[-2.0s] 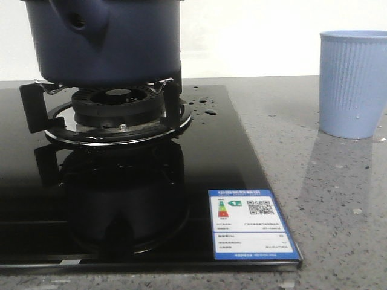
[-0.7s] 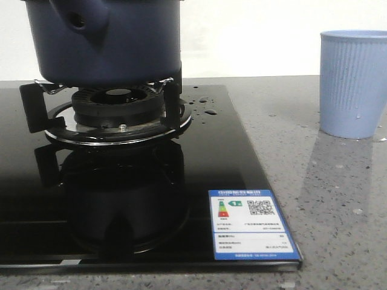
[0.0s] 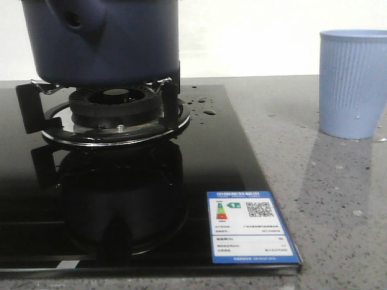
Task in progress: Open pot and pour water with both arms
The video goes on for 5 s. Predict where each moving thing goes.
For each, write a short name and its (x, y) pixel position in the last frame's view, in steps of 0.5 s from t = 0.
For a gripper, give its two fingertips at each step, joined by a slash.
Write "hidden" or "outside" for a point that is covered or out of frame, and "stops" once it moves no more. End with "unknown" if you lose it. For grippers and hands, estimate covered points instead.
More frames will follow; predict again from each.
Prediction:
light blue ribbed cup: (354, 84) (354, 84) (354, 84) (354, 84) (354, 84) (354, 84) (354, 84) (354, 84) (352, 78) (343, 51) (336, 29)
black gripper: outside outside outside outside outside outside outside (366, 29)/(379, 28) (328, 53)/(355, 46) (313, 37)/(341, 30) (301, 25)/(330, 17)

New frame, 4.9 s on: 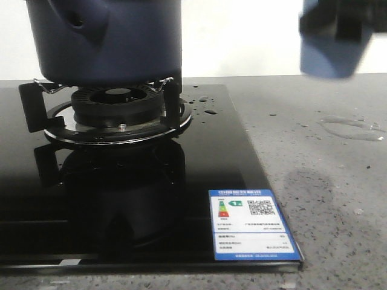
light blue ribbed cup: (336, 29) hidden hidden hidden hidden hidden hidden hidden hidden hidden (368, 95)

